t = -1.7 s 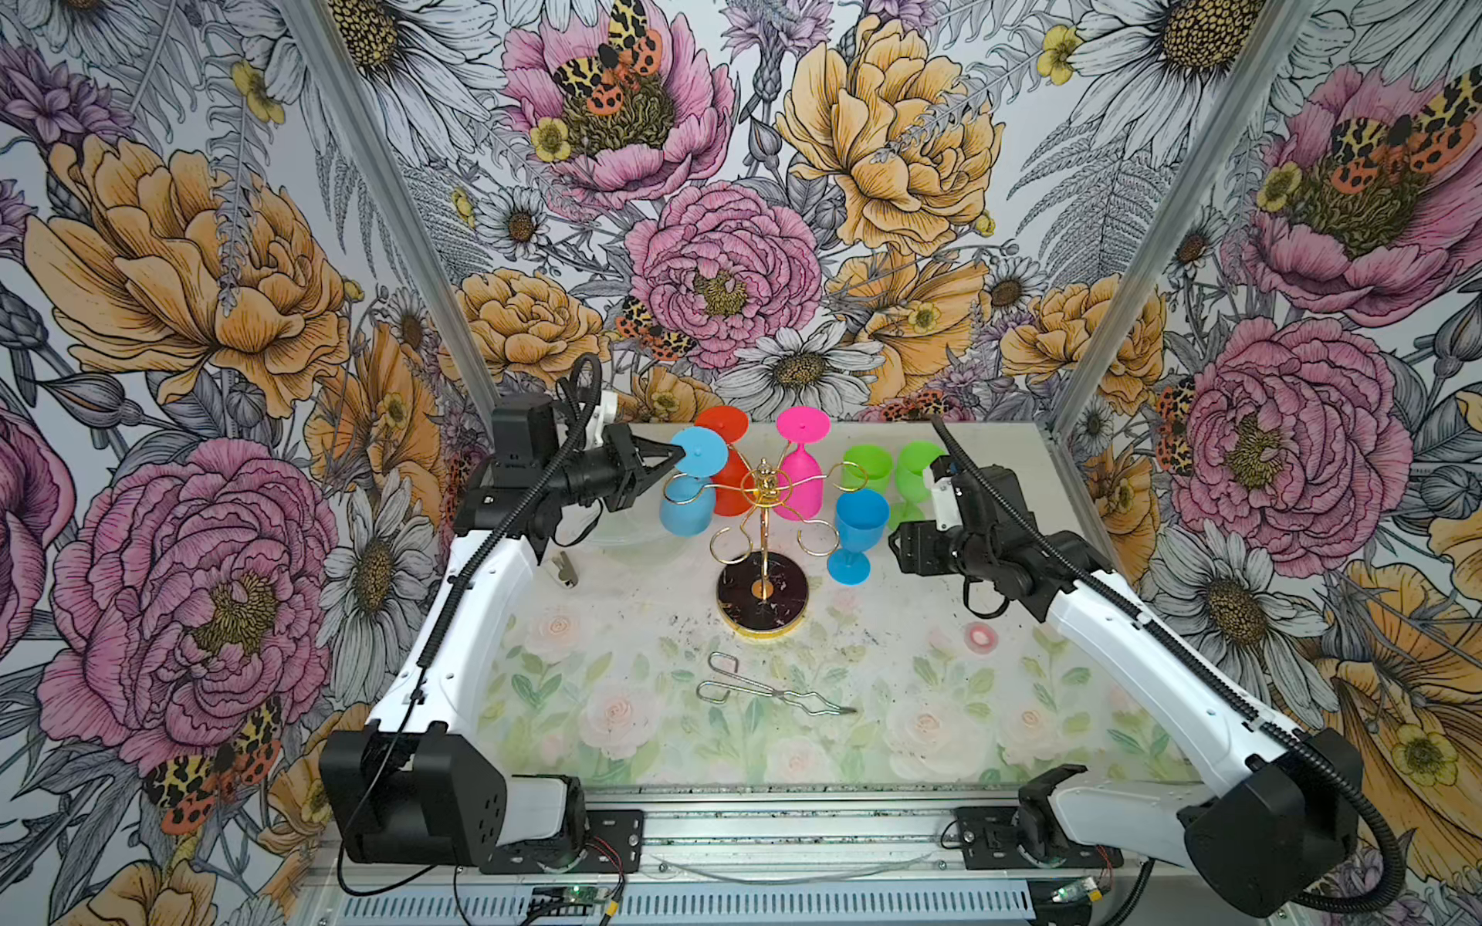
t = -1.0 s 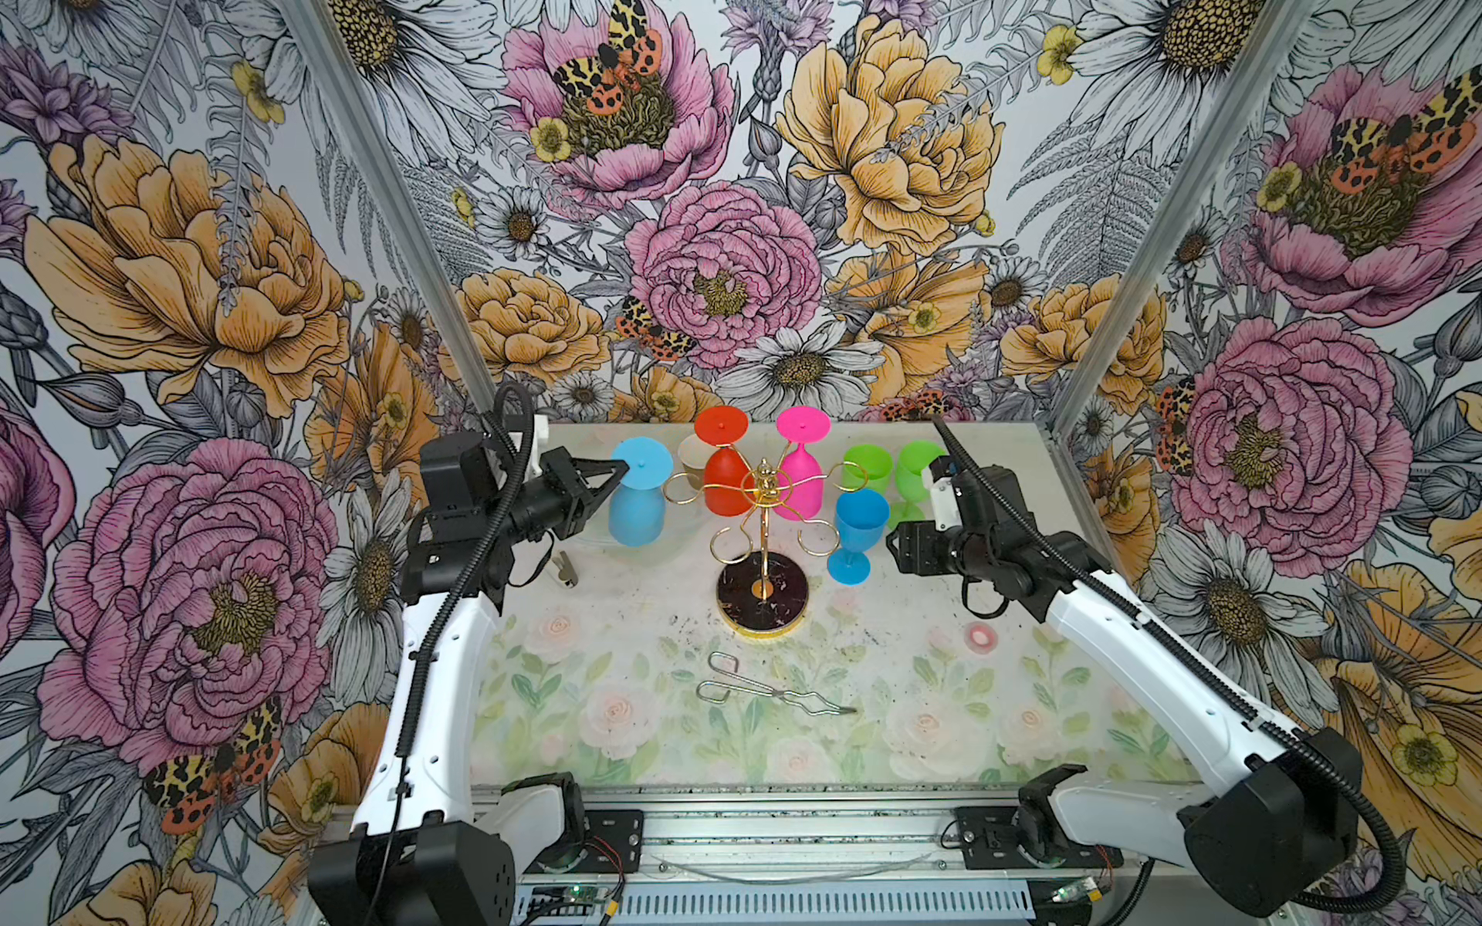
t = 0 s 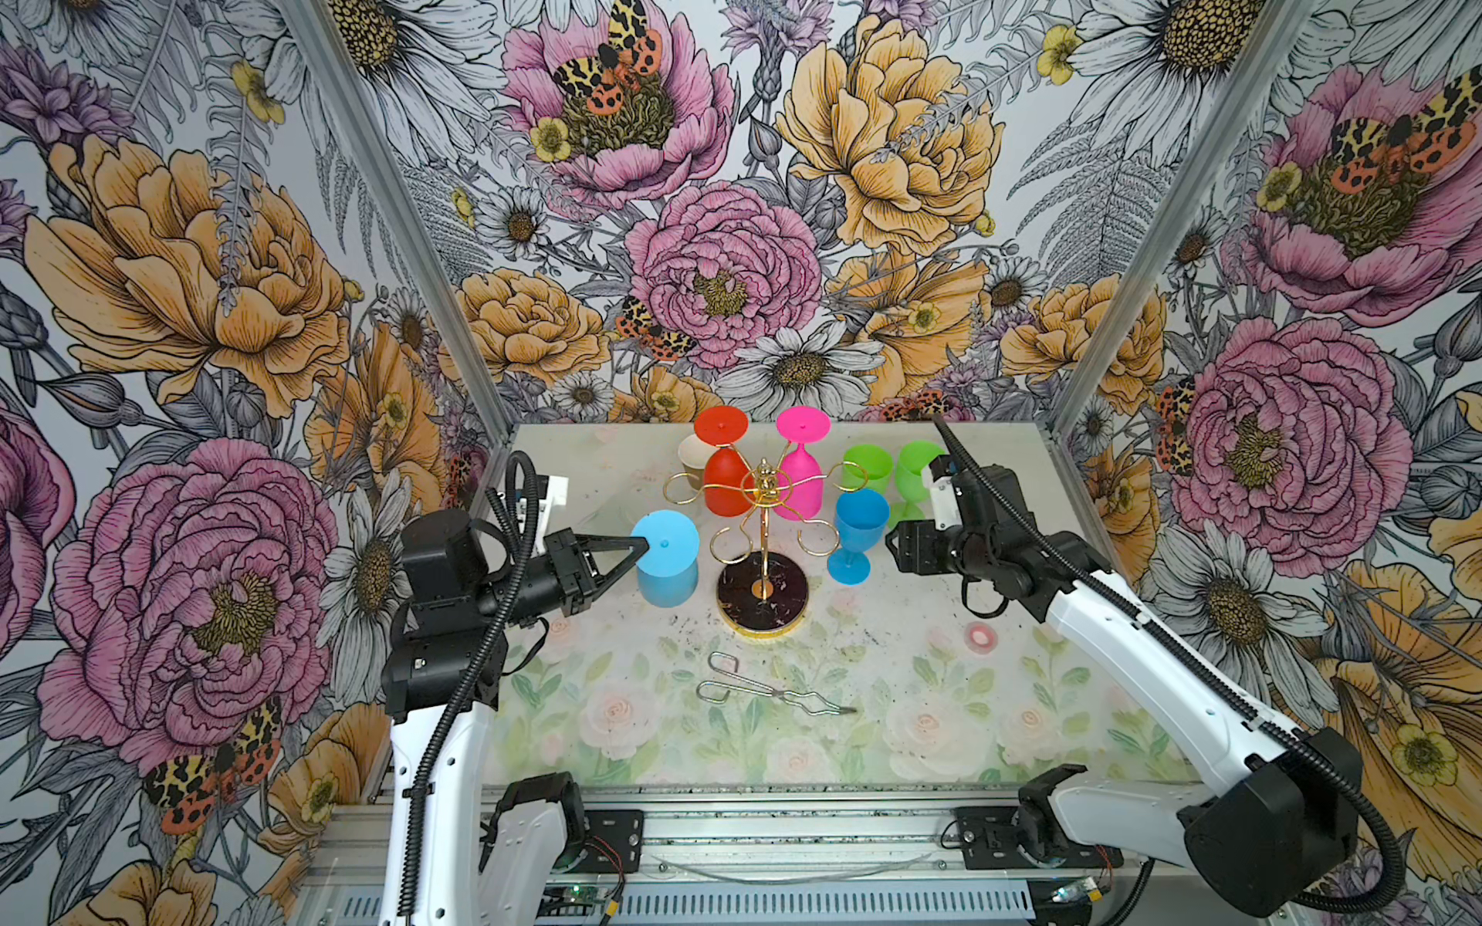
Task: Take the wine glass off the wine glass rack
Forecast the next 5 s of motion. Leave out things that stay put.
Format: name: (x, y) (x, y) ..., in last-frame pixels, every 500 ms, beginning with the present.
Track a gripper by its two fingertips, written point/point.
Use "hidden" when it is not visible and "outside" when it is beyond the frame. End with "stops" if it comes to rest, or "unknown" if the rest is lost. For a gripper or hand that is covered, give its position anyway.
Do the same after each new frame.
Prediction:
light blue wine glass: (667, 558) (726, 608) (821, 631) (875, 604) (895, 584) (890, 572) (883, 567) (879, 548) (887, 546) stops
robot's left gripper: (646, 546)/(647, 545) (701, 599)/(701, 599) (811, 621)/(812, 621) (868, 595)/(869, 596) (893, 618)/(894, 619) (878, 636)/(879, 639) (861, 646)/(861, 649) (857, 624)/(857, 626) (861, 620)/(860, 622) stops
robot's right gripper: (888, 539)/(931, 538) (888, 540)/(931, 538) (889, 539)/(932, 539) (925, 540)/(965, 551) (928, 542)/(964, 556) (930, 511)/(965, 526) (931, 486)/(964, 502) (918, 494)/(949, 508) (916, 504)/(943, 515) (923, 510)/(938, 514) (932, 515)/(936, 516)

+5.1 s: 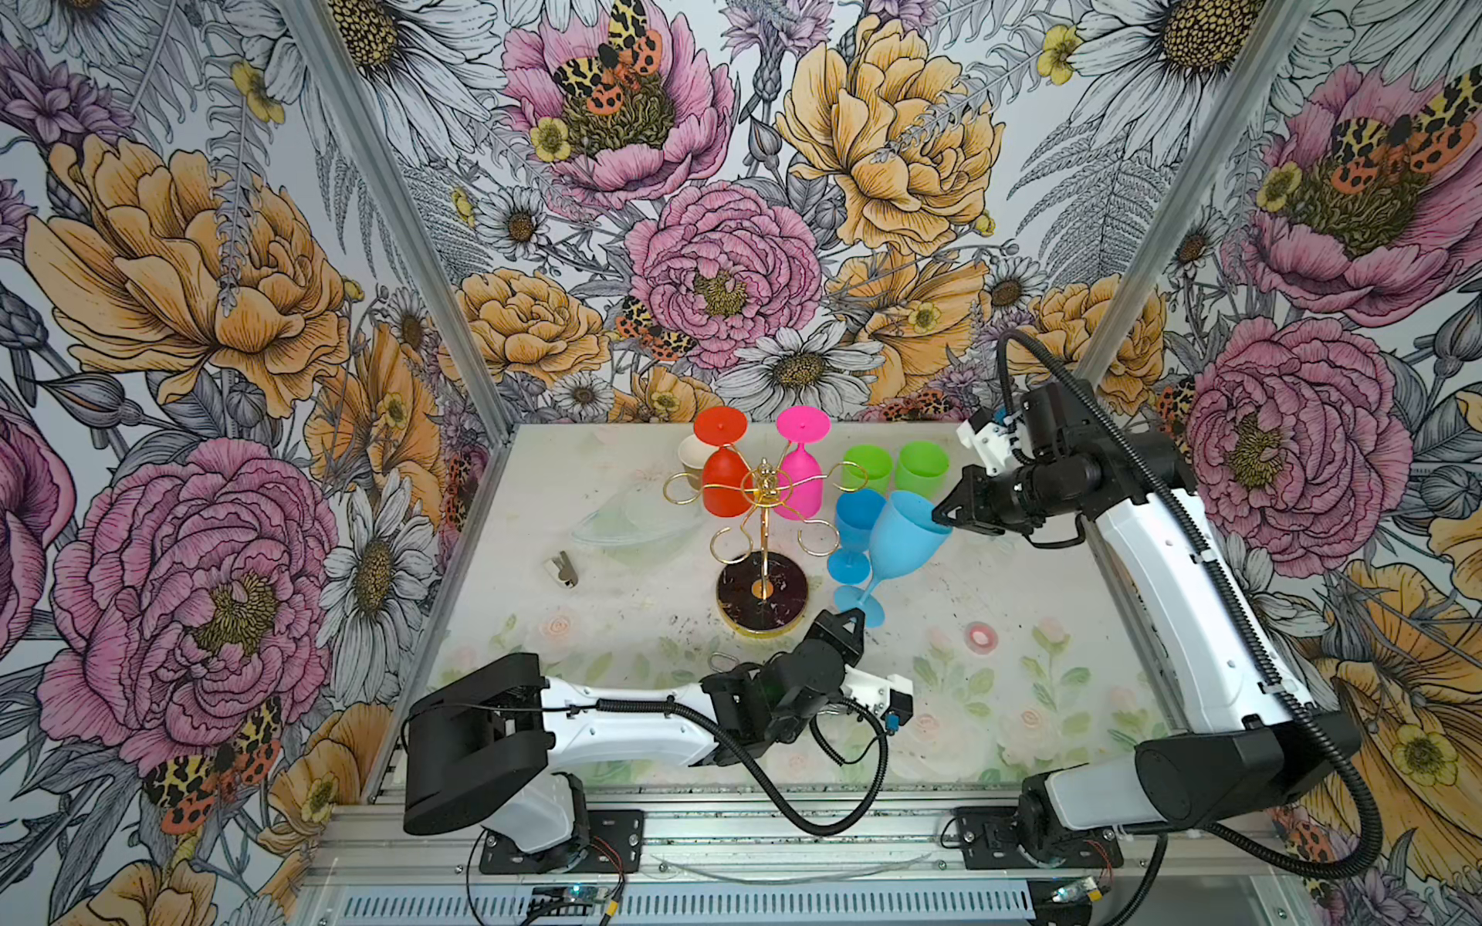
light blue wine glass: (898, 546) (900, 544) (923, 541) (939, 533) (927, 514) (921, 515) stops
robot's left gripper: (861, 612)/(860, 614) (865, 618)/(856, 635) (855, 594)/(863, 652) (782, 549)/(829, 607) (711, 534)/(769, 570) (654, 537)/(715, 557) (591, 542)/(653, 545) (557, 553)/(620, 548) stops
robot's right gripper: (935, 517)/(937, 517) (939, 518)/(940, 518) (968, 517)/(969, 517) (980, 504)/(981, 504) (964, 489)/(965, 489) (961, 494)/(962, 494) (952, 495)/(953, 495) (948, 499)/(950, 499) (941, 503)/(949, 504) (926, 493)/(960, 495) (902, 414)/(930, 423)

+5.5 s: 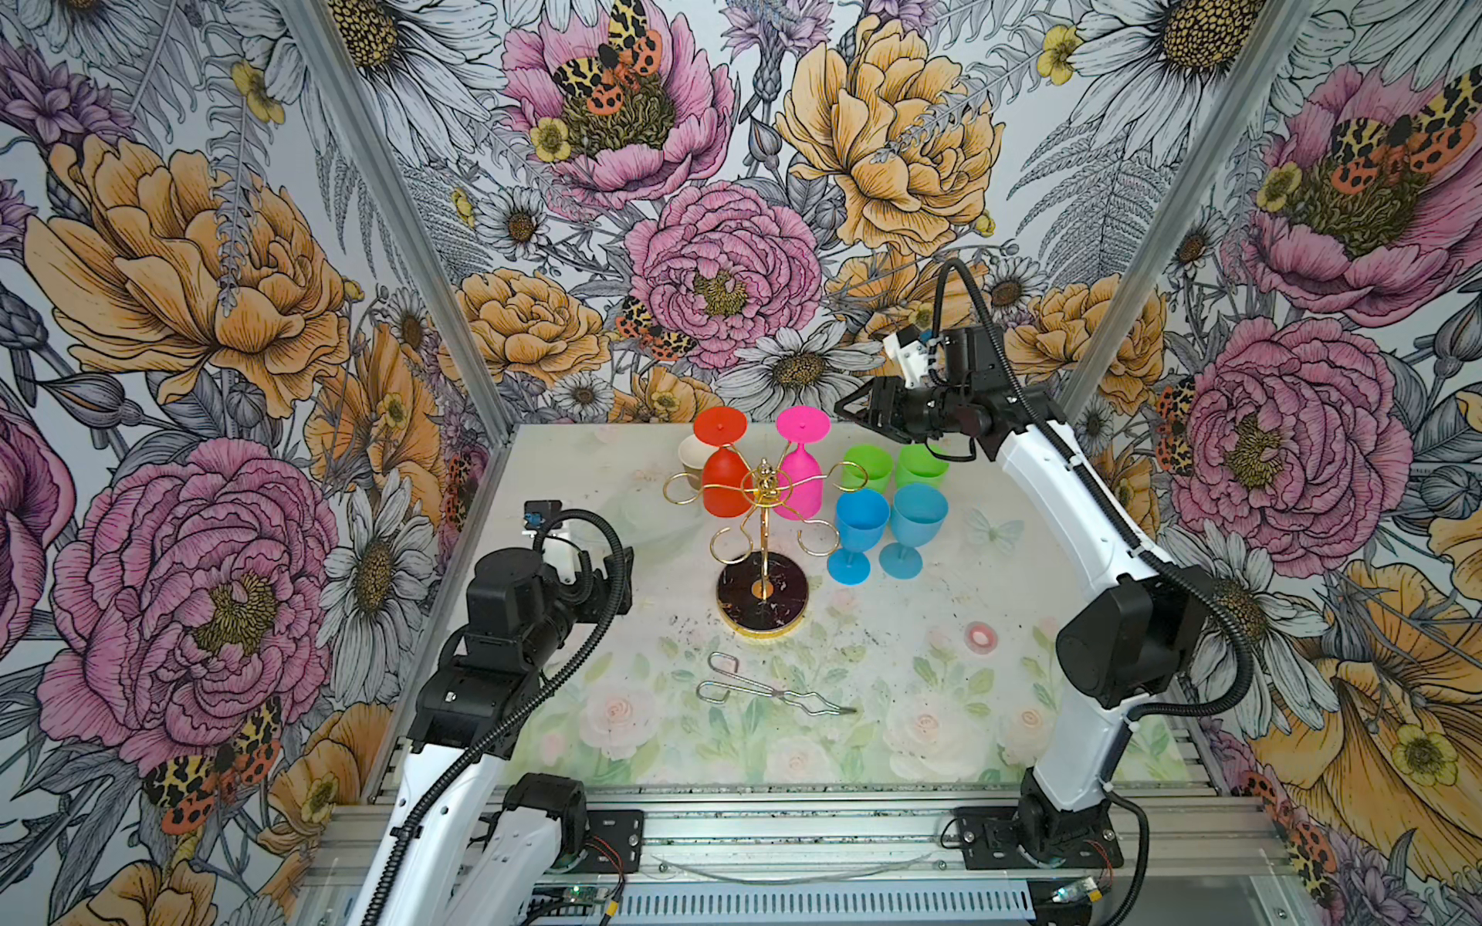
pink wine glass: (799, 468) (799, 467) (797, 466) (801, 461) (805, 453) (805, 448) (802, 450) (805, 459) (829, 455) (873, 445) (900, 469)
robot's left gripper: (567, 553)/(629, 552) (569, 553)/(631, 553) (567, 552)/(630, 553) (567, 552)/(630, 553) (567, 552)/(630, 553) (568, 552)/(631, 553) (570, 552)/(632, 554) (570, 552)/(632, 554) (573, 552)/(635, 554) (586, 530)/(646, 536) (630, 509)/(680, 520)
robot's right gripper: (839, 406)/(858, 416) (823, 410)/(837, 418) (817, 415)/(824, 420) (816, 412)/(819, 413) (815, 406)/(816, 407) (814, 404)/(815, 405) (810, 404)/(810, 405) (811, 422)/(811, 422) (842, 411)/(842, 411) (883, 395)/(883, 395) (943, 429)/(944, 429)

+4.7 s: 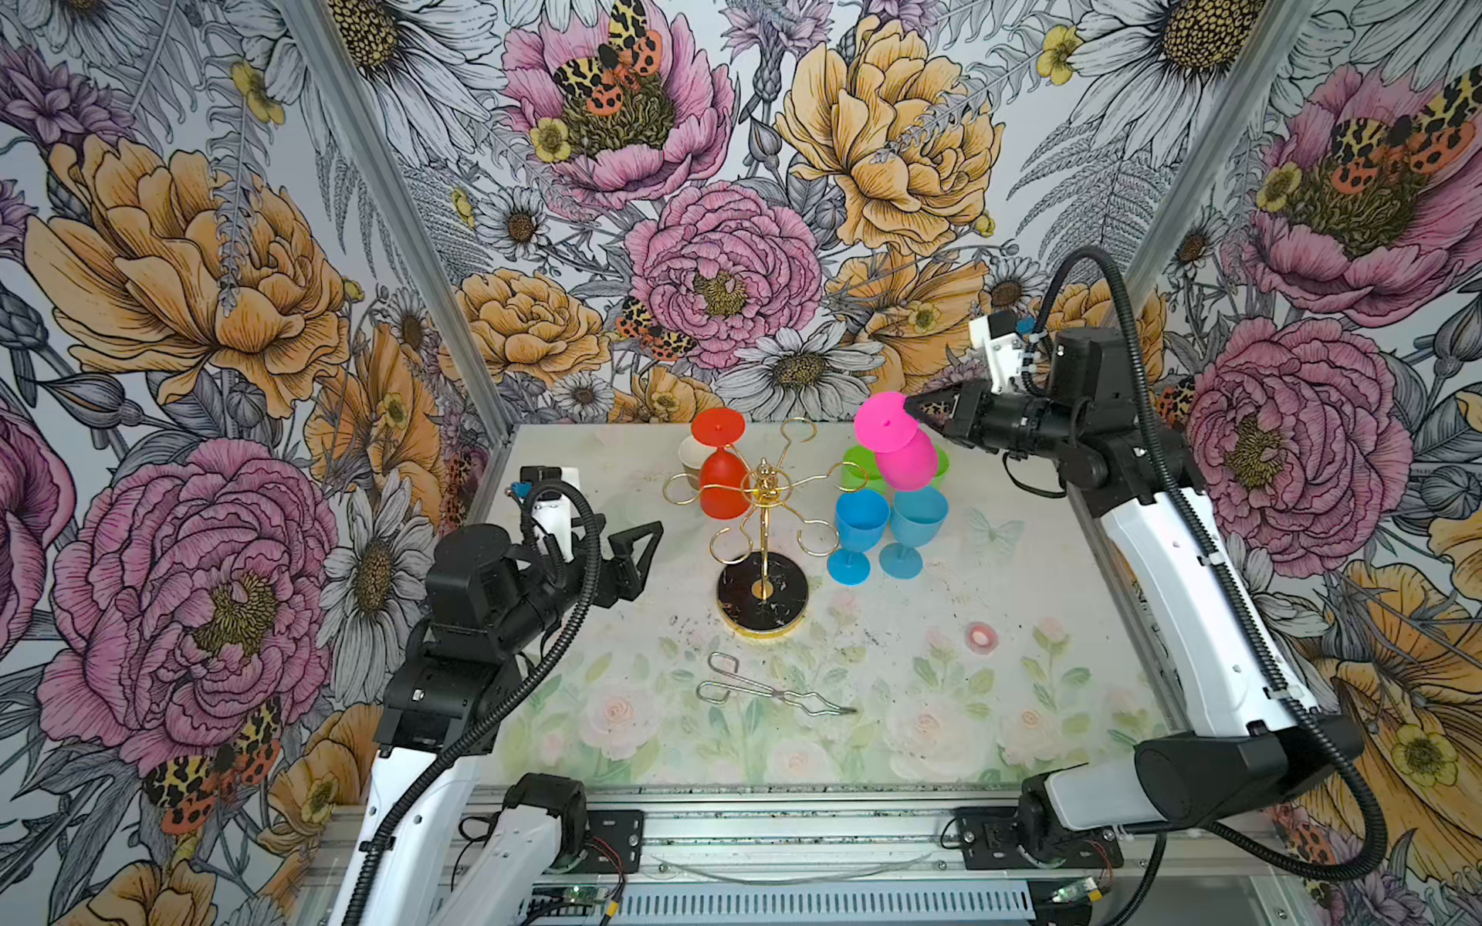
pink wine glass: (898, 442) (901, 493) (903, 543) (888, 552) (878, 548) (878, 546) (876, 546) (879, 548) (884, 565) (875, 586) (873, 574)
robot's left gripper: (605, 518)/(659, 526) (681, 508)/(723, 522) (772, 524)/(797, 536) (828, 546)/(847, 555) (853, 556)/(863, 561) (861, 558)/(865, 559) (866, 558)/(867, 558) (871, 558)/(872, 558) (878, 591)/(879, 592) (864, 657)/(865, 660) (855, 658)/(855, 662)
robot's right gripper: (909, 403)/(909, 404) (943, 466)/(944, 466) (910, 523)/(911, 523) (889, 526)/(890, 526) (886, 519)/(887, 519) (885, 521)/(886, 520) (891, 523)/(893, 521) (911, 509)/(930, 502) (944, 470)/(969, 484) (930, 483)/(951, 499) (900, 514)/(918, 526)

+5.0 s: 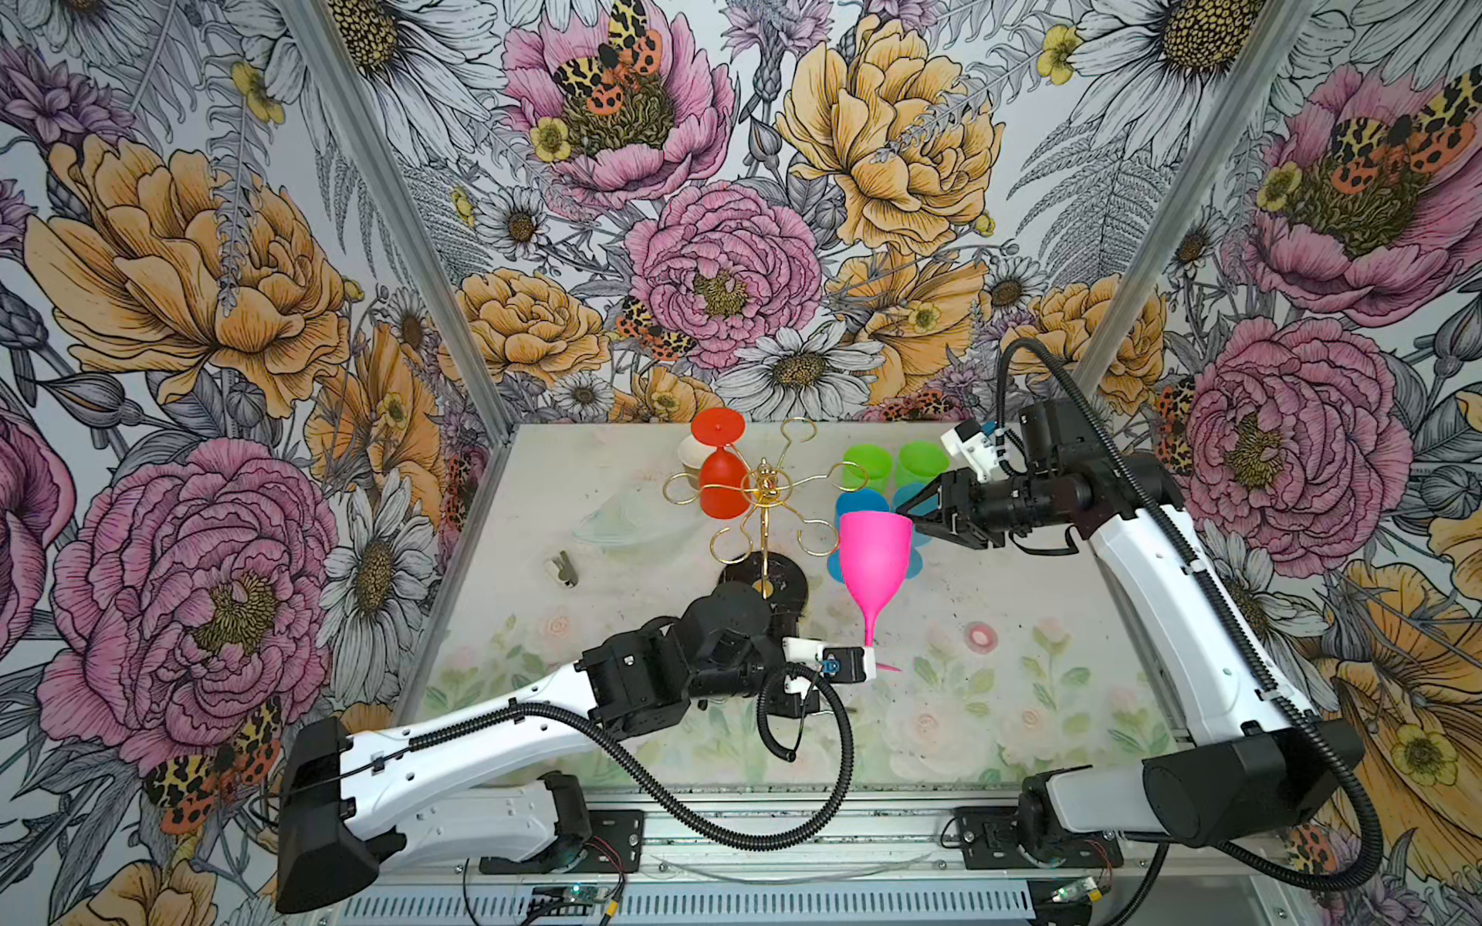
pink wine glass: (873, 574) (878, 581) (866, 581) (868, 576) (874, 574) (873, 572) (899, 554) (894, 563) (874, 566) (863, 570) (860, 573)
robot's left gripper: (855, 658)/(855, 662) (850, 657)/(849, 660) (829, 646)/(828, 649) (824, 636)/(823, 638) (822, 629)/(821, 631) (826, 626)/(817, 642) (822, 608)/(825, 671) (745, 568)/(799, 629) (680, 565)/(741, 606) (660, 565)/(723, 600) (632, 568)/(696, 595)
robot's right gripper: (900, 514)/(918, 526) (903, 516)/(916, 525) (903, 526)/(916, 533) (899, 535)/(910, 540) (904, 546)/(906, 547) (909, 550)/(910, 550) (939, 532)/(940, 532) (933, 542)/(934, 542) (903, 543)/(905, 543) (898, 544)/(899, 544) (891, 550)/(892, 549)

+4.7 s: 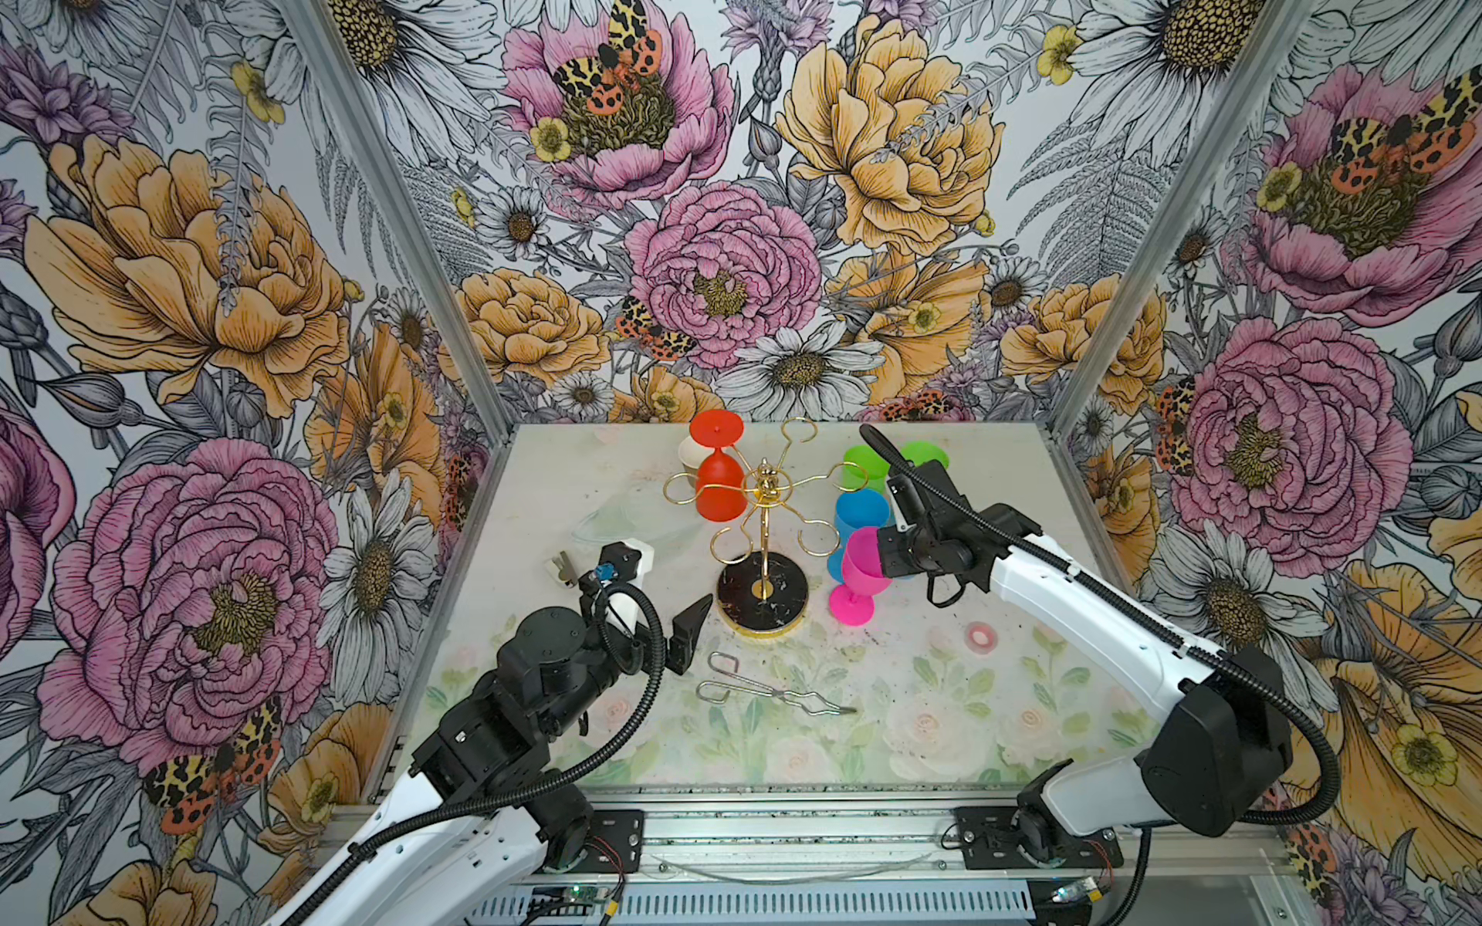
robot's left gripper: (646, 565)/(709, 598) (629, 567)/(693, 593) (627, 566)/(691, 591) (627, 566)/(690, 589) (627, 566)/(690, 589) (626, 566)/(689, 588) (614, 548)/(677, 561) (602, 496)/(655, 496) (630, 441)/(658, 427) (652, 428)/(671, 412) (678, 426)/(695, 410)
robot's right gripper: (895, 547)/(896, 547) (889, 550)/(890, 550) (886, 551)/(887, 551) (886, 554)/(887, 554) (883, 559)/(891, 558) (870, 547)/(892, 543) (881, 523)/(928, 518) (902, 530)/(951, 529) stops

